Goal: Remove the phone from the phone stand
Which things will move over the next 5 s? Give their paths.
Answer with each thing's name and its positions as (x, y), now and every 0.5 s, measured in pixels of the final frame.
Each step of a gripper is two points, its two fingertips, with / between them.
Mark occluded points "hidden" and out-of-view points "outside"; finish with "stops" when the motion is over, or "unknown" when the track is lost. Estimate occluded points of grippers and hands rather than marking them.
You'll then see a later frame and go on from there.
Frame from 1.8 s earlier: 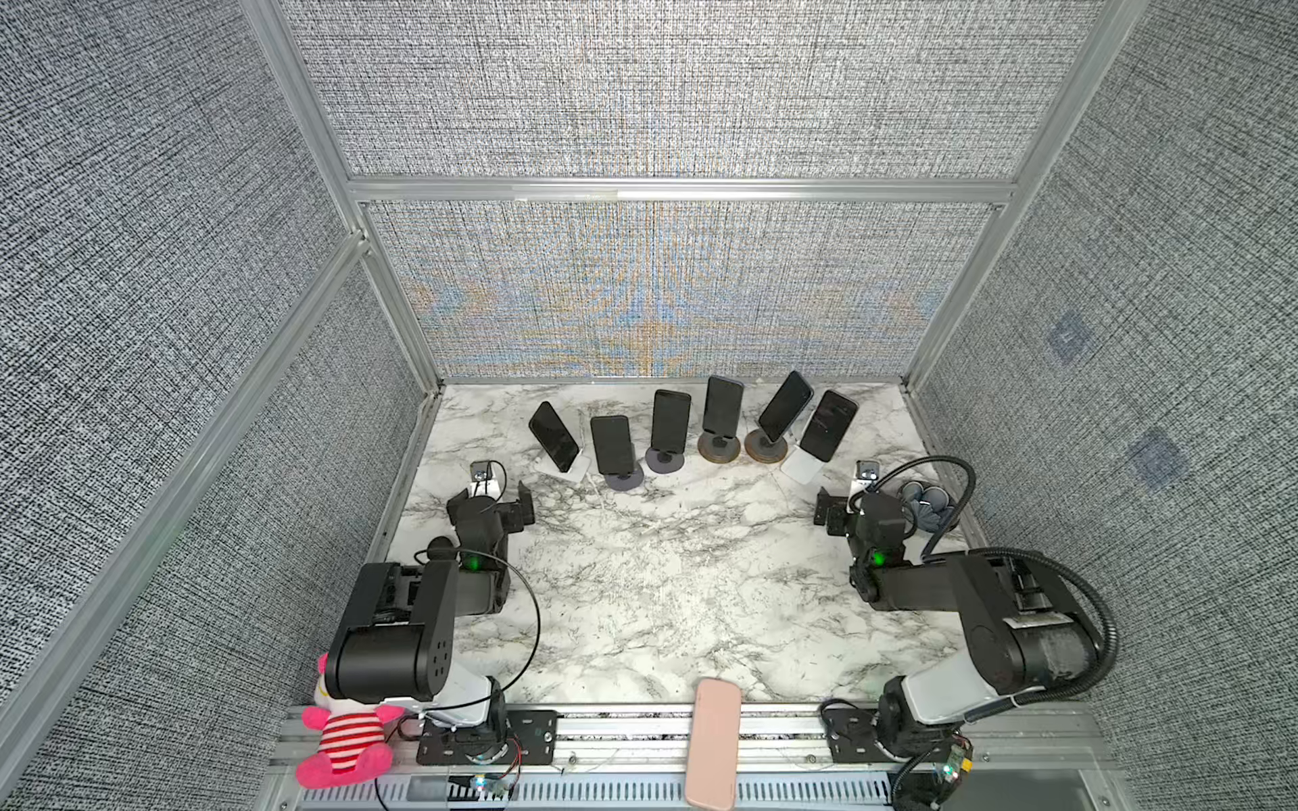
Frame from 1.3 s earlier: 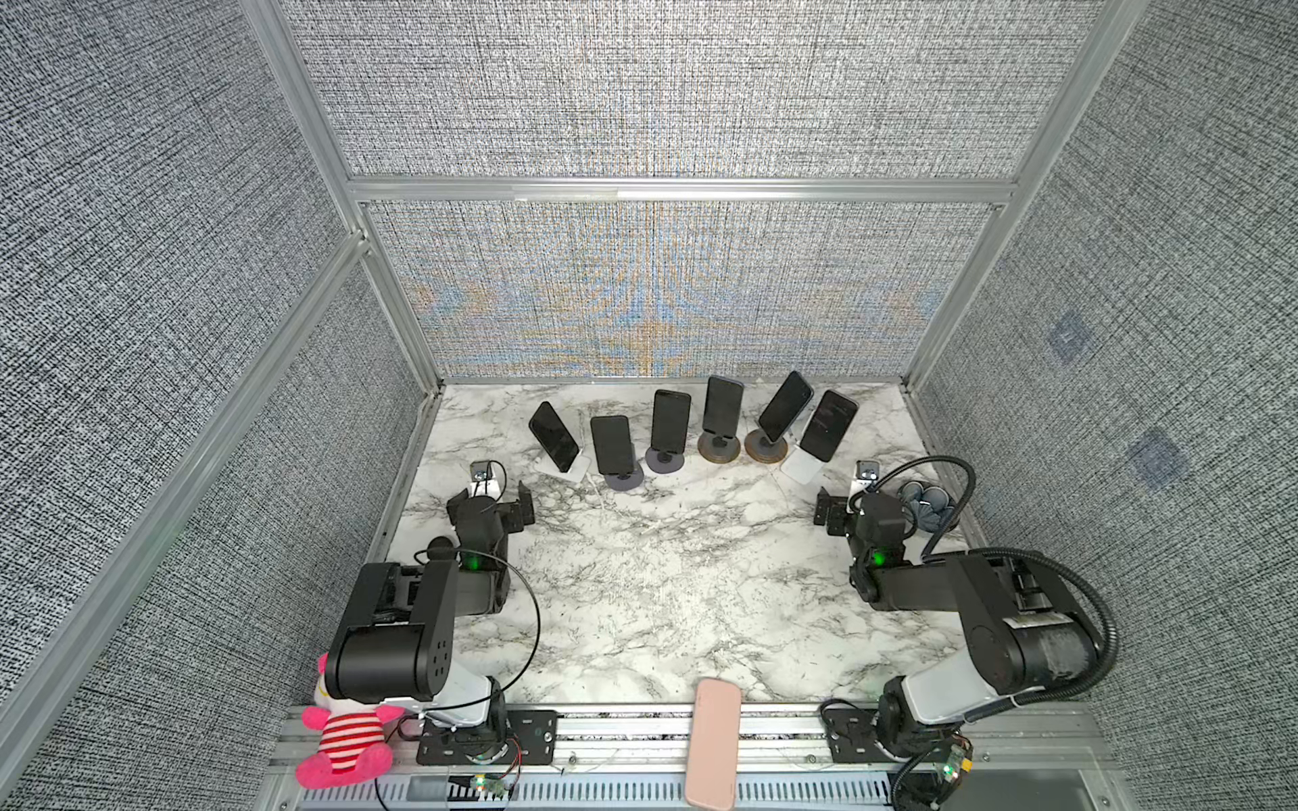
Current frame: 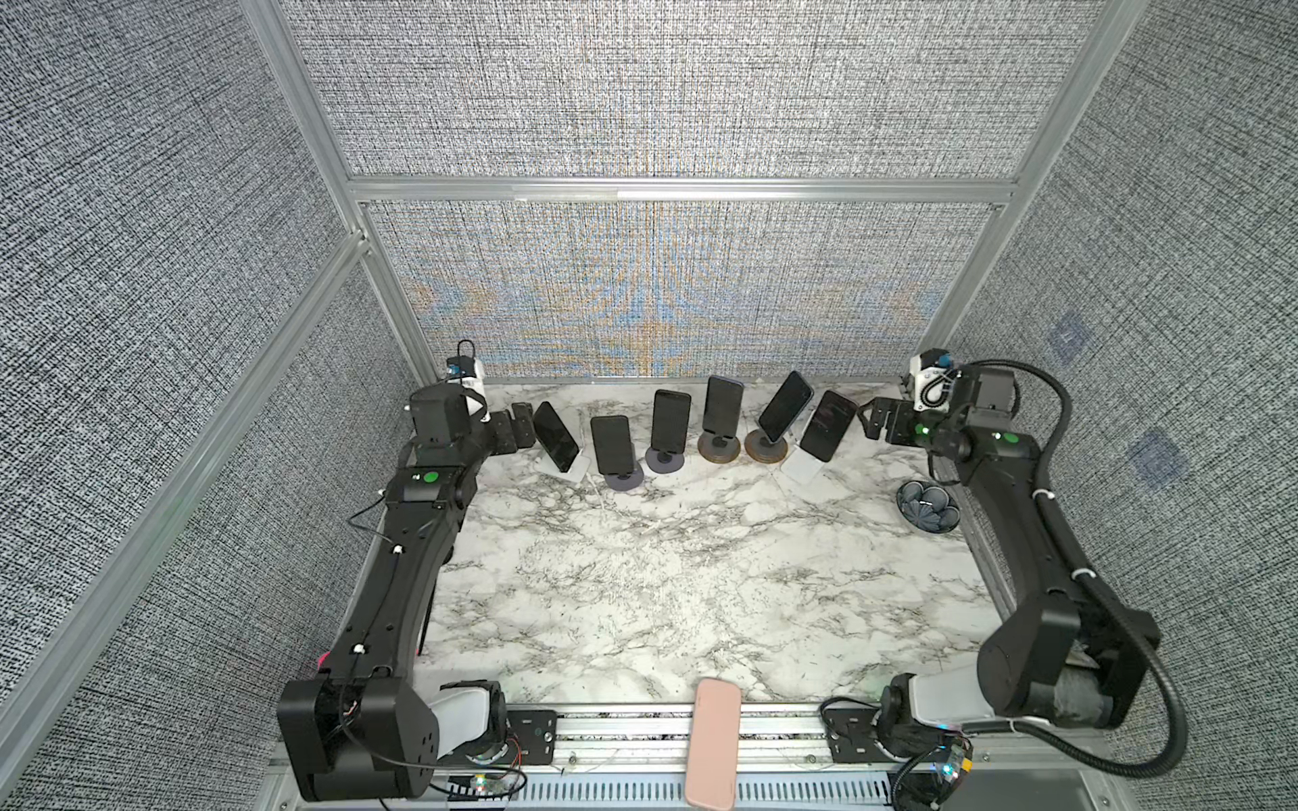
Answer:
black smartphone: (827, 426) (827, 426) (827, 426) (827, 426) (830, 426) (845, 424) (841, 448) (784, 510) (744, 533) (729, 542) (728, 545)
robot's left gripper: (477, 415)/(529, 408) (512, 442)/(558, 443) (514, 441)/(559, 442) (513, 442)/(558, 444) (512, 443)/(557, 446) (513, 446)/(557, 449) (499, 442)/(545, 444) (566, 470)/(612, 478) (686, 522)/(729, 546) (711, 538)/(752, 562) (715, 547)/(745, 565)
robot's right gripper: (859, 410)/(908, 416) (839, 420)/(874, 420) (848, 412)/(869, 413) (844, 409)/(857, 410) (850, 408)/(853, 408) (867, 400)/(868, 400) (878, 419)/(879, 419) (805, 486)/(805, 486) (760, 511)/(761, 511) stops

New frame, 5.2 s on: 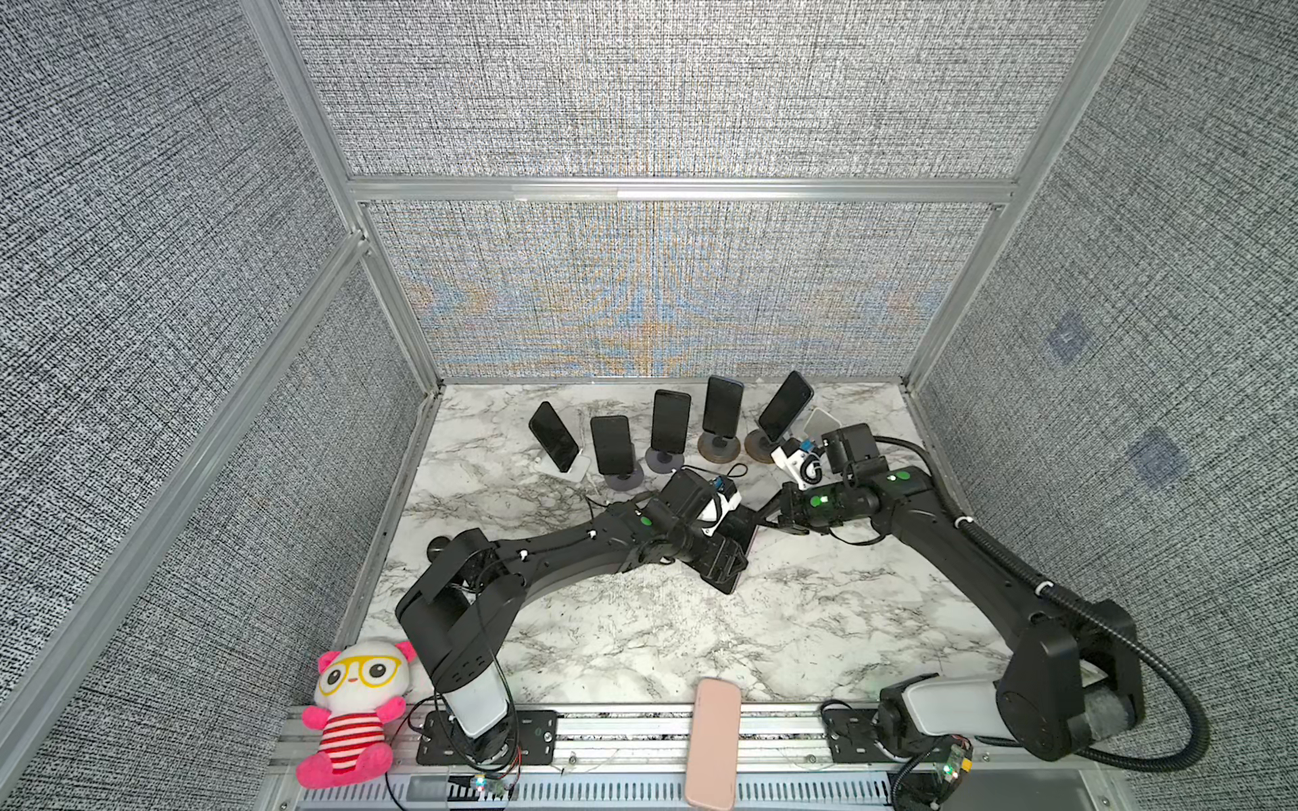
black smartphone: (728, 545) (714, 551) (636, 577) (601, 582) (578, 586) stops
robot's left gripper: (714, 547)/(743, 564) (698, 551)/(729, 566) (601, 584)/(638, 589) (560, 588)/(597, 590) (559, 596)/(596, 595) (552, 593)/(604, 591) (551, 551)/(605, 552) (512, 465)/(566, 479) (501, 422)/(534, 428) (521, 423)/(539, 424) (536, 429)/(540, 429)
robot's right gripper: (754, 519)/(755, 519) (746, 509)/(763, 513) (757, 512)/(777, 516) (759, 512)/(778, 515) (761, 514)/(781, 517) (761, 516)/(783, 519) (757, 511)/(791, 514) (747, 507)/(779, 507) (741, 518)/(769, 518) stops

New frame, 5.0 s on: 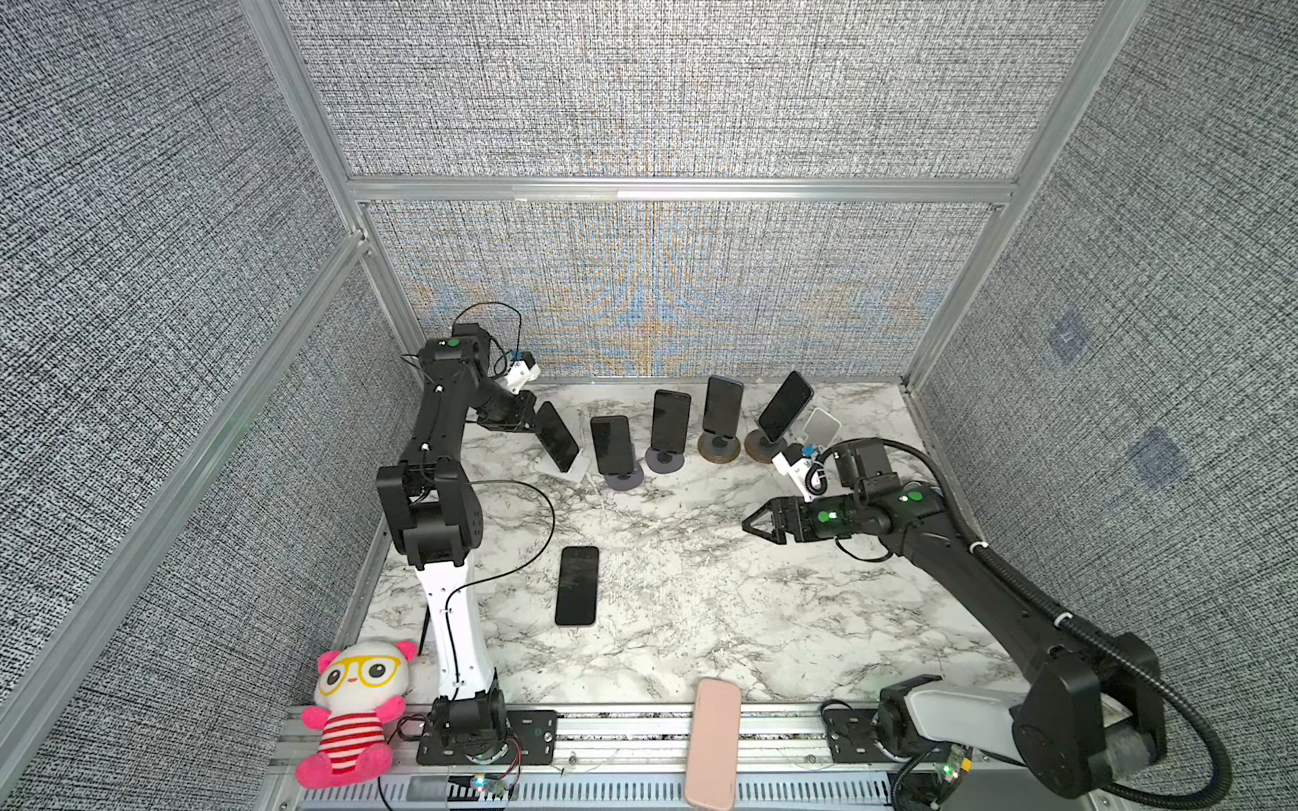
black smartphone: (554, 436) (554, 436) (547, 406) (570, 395) (626, 434) (661, 489) (679, 505) stops
robot's left gripper: (536, 429)/(540, 429) (537, 429)/(540, 429) (527, 403)/(529, 404) (535, 364)/(538, 364) (600, 408)/(602, 407) (631, 481)/(633, 481) (646, 493)/(648, 493) (650, 492)/(651, 492) (651, 492)/(652, 493) (651, 492)/(652, 492) (638, 483)/(656, 489)
robot's right gripper: (743, 526)/(771, 524) (743, 527)/(770, 525) (743, 527)/(769, 526) (743, 519)/(769, 517) (741, 497)/(769, 492) (722, 477)/(739, 459) (706, 478)/(710, 472) (692, 494)/(692, 484) (689, 499)/(688, 495) stops

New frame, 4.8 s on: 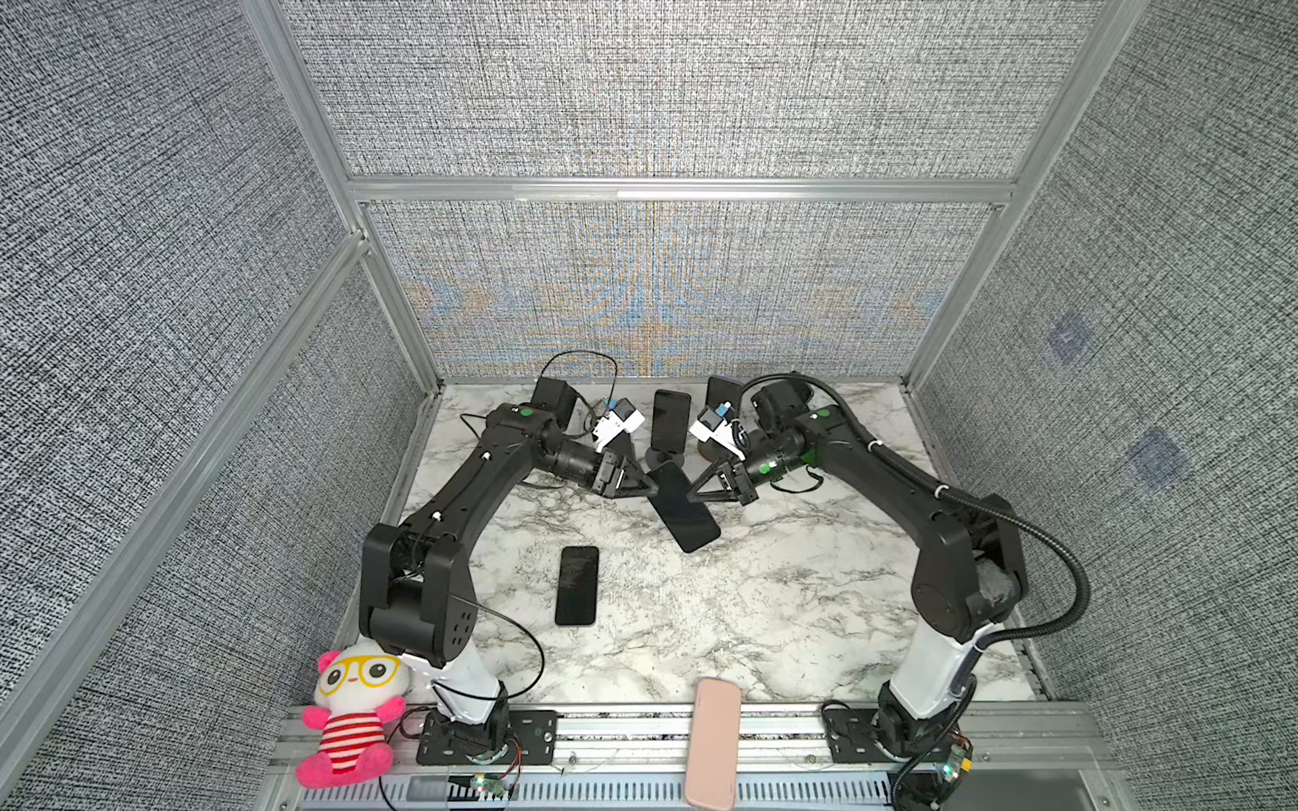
black smartphone: (681, 507) (696, 519) (671, 560) (644, 576) (624, 579) stops
robot's left gripper: (645, 488)/(656, 491) (604, 486)/(631, 490) (550, 546)/(587, 529) (561, 575)/(596, 552) (564, 580)/(597, 556) (563, 586)/(597, 562) (564, 582)/(598, 558) (558, 582)/(595, 560) (558, 584)/(596, 562) (550, 563)/(592, 543) (538, 488)/(585, 482)
robot's right gripper: (689, 497)/(689, 496) (702, 512)/(702, 512) (687, 565)/(688, 565) (647, 569)/(648, 569) (628, 572)/(629, 573) (624, 574)/(625, 574) (625, 578)/(633, 581) (626, 578)/(636, 582) (632, 576)/(643, 580) (631, 569)/(649, 574) (671, 539)/(691, 538)

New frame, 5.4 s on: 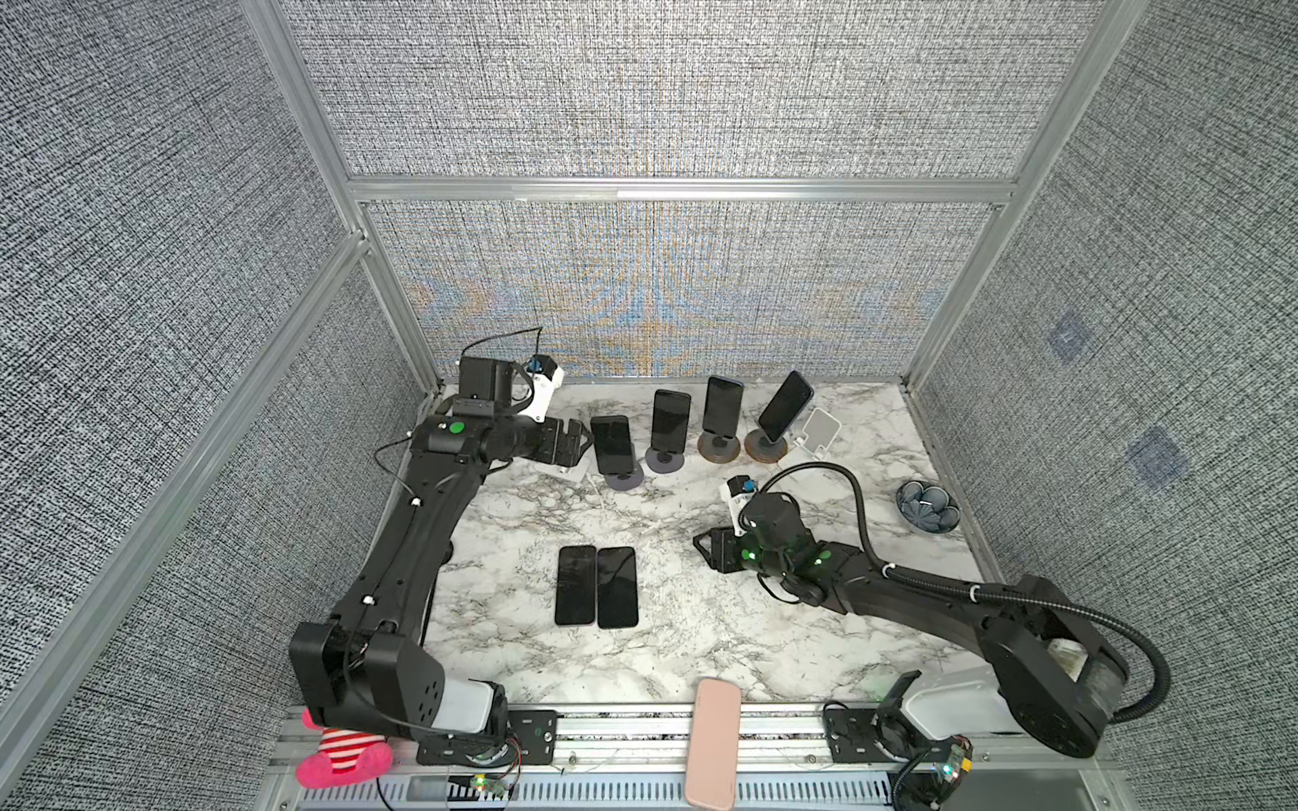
black smartphone: (613, 446) (613, 446) (613, 446) (613, 446) (613, 446) (615, 443) (621, 444) (641, 477) (661, 510) (675, 531) (679, 536)
robot's left gripper: (546, 428)/(591, 439) (579, 393)/(608, 413) (596, 392)/(619, 415) (601, 412)/(619, 432) (607, 419)/(617, 428) (611, 427)/(614, 430) (613, 421)/(614, 422) (608, 411)/(611, 413) (645, 487)/(647, 488) (668, 513)/(668, 514) (669, 516)/(669, 517)
robot's right gripper: (694, 540)/(713, 538) (700, 545)/(718, 543) (706, 550)/(724, 548) (708, 550)/(726, 548) (709, 552)/(727, 551) (709, 554)/(725, 553) (709, 553)/(724, 553) (706, 524)/(718, 519) (706, 512)/(720, 498) (701, 536)/(704, 523) (691, 536)/(691, 530)

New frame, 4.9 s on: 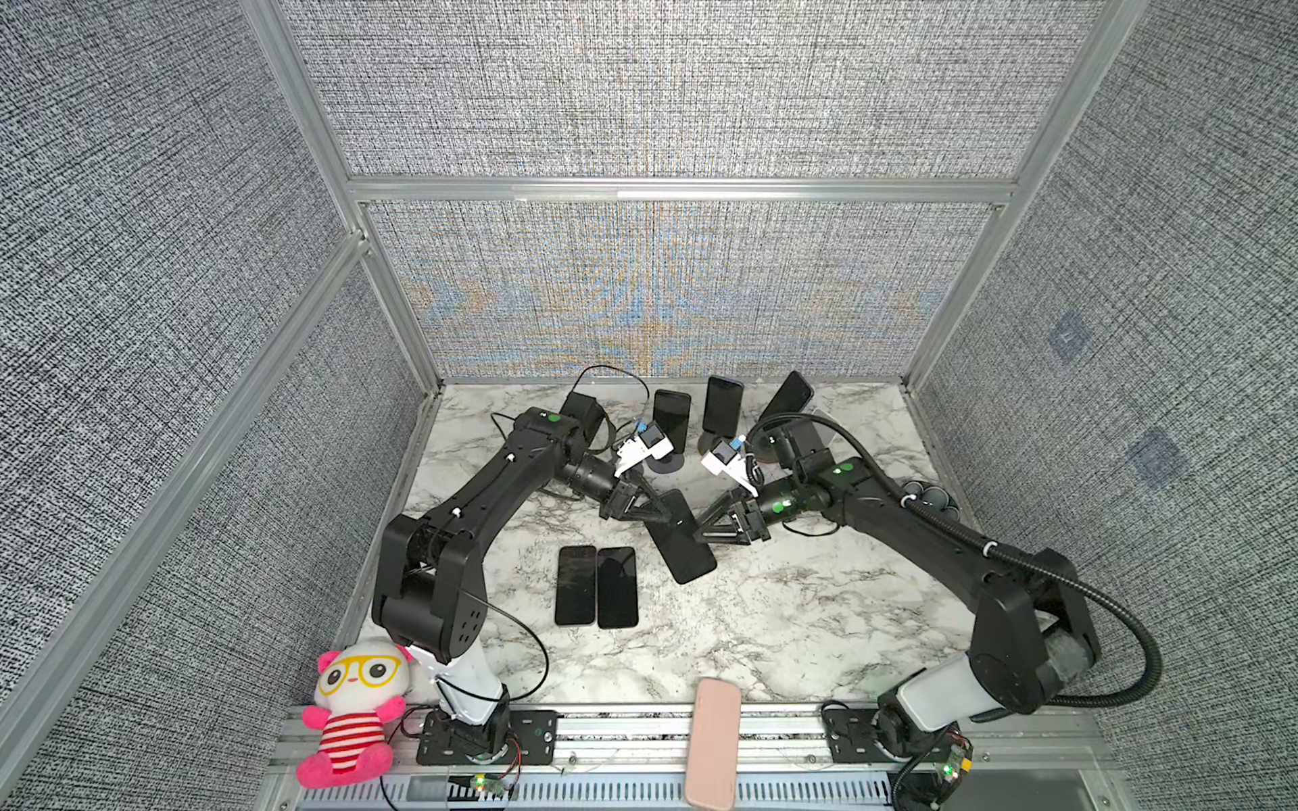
black smartphone: (679, 535) (679, 538) (682, 539) (691, 549) (691, 570) (668, 577) (657, 580) stops
robot's left gripper: (669, 515)/(669, 517) (669, 517)/(670, 519) (669, 509)/(672, 522) (657, 496)/(671, 523) (638, 482)/(666, 503) stops
robot's right gripper: (694, 537)/(694, 529) (686, 534)/(686, 533) (686, 534)/(686, 533) (702, 544)/(702, 544) (694, 572)/(694, 573) (671, 571)/(672, 571) (664, 572)/(665, 573) (663, 575)/(669, 579) (657, 572)/(669, 578) stops

